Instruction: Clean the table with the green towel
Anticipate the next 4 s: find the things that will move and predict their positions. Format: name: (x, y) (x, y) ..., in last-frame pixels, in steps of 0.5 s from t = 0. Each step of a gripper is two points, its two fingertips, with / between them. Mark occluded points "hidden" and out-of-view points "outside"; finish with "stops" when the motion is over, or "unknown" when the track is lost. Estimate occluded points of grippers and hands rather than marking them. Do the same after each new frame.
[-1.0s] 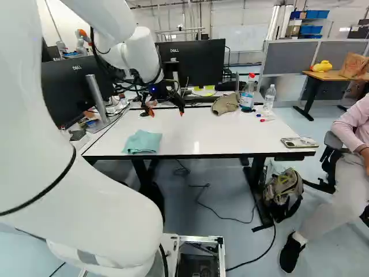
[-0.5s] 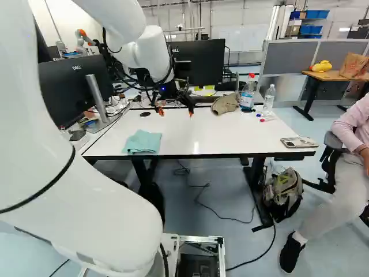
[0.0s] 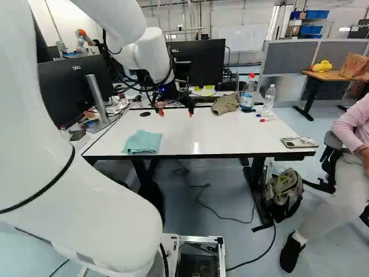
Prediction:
robot's right gripper: (167, 116)/(193, 117) (167, 118)/(193, 119) (167, 120)/(192, 121) (166, 123)/(191, 123) (165, 126)/(189, 126) (162, 129)/(187, 129) (160, 131)/(185, 131) (158, 132)/(184, 132) (157, 133)/(183, 133)

